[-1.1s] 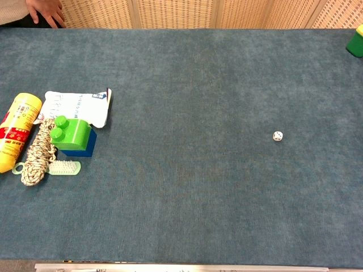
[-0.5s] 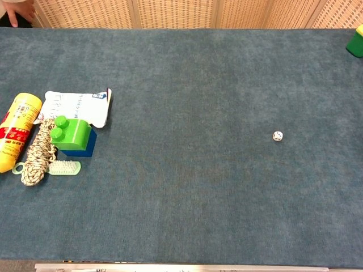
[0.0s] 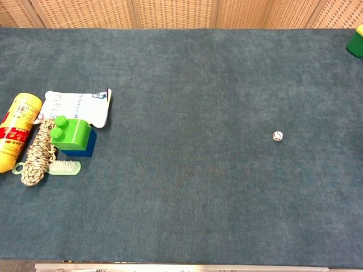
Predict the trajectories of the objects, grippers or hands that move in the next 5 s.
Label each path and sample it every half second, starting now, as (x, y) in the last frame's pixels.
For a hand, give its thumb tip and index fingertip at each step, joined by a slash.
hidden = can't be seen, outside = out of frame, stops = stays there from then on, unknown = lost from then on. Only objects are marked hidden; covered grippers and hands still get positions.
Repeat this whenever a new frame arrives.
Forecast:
small white die: (277, 136) (277, 136) (277, 136) (277, 136) (277, 136) (273, 137) (268, 138) (264, 139) (262, 140) (260, 139) (258, 136)
right robot hand: outside (349, 114)/(328, 122) (324, 123)/(306, 131) (309, 127)/(294, 136) (300, 128)/(286, 137) (294, 128)/(280, 136) (287, 129)/(273, 137) (284, 131)/(270, 140) (284, 136)/(269, 144) (280, 137)/(266, 145) (277, 134)/(263, 141)

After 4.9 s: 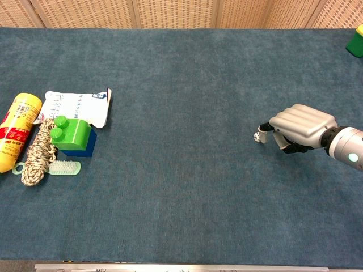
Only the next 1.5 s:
right robot hand: (277, 135)/(263, 142) (275, 130)/(261, 137) (275, 127)/(260, 134) (340, 98)/(308, 74)

